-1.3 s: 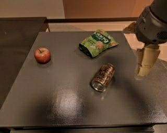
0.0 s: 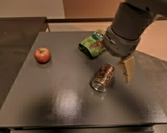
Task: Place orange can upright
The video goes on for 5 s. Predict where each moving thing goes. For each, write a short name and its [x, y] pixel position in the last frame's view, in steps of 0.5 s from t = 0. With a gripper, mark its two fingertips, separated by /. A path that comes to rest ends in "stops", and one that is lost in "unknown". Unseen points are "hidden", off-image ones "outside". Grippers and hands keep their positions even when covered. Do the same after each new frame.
orange soda can: [103, 77] [103, 77] [103, 77] [103, 77] [103, 77] [104, 78] [105, 77] [105, 72] [103, 66] [103, 66] [101, 63]
robot gripper: [89, 47]/[127, 85] [87, 54]/[130, 82] [87, 61]/[133, 83] [88, 66]/[134, 84] [87, 69]/[132, 87] [93, 74]/[120, 88] [95, 74]/[115, 84] [94, 70]/[114, 79] [92, 63]/[112, 72] [92, 63]/[112, 72] [91, 60]/[110, 68]

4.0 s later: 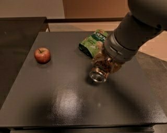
orange soda can: [103, 66] [103, 66] [101, 63] [98, 58] [93, 54] [91, 52] [91, 53] [91, 55] [91, 55] [92, 57] [96, 60]
robot gripper: [92, 63]/[112, 72] [92, 63]/[112, 72] [91, 60]/[110, 68] [87, 57]/[105, 63] [82, 55]/[99, 57] [80, 52]/[94, 52] [81, 53]/[91, 51] [81, 55]/[91, 51] [81, 55]/[90, 51] [82, 58]/[92, 52] [87, 62]/[97, 55]

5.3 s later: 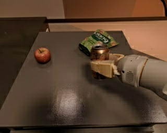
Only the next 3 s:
orange soda can: [100, 62] [101, 66] [102, 70] [103, 74] [100, 75] [99, 76] [98, 78]
robot gripper: [91, 65]/[102, 56] [92, 69]/[103, 60] [94, 73]/[105, 64] [94, 76]/[105, 67] [92, 78]/[103, 68] [88, 82]/[105, 68] [83, 90]/[114, 65]

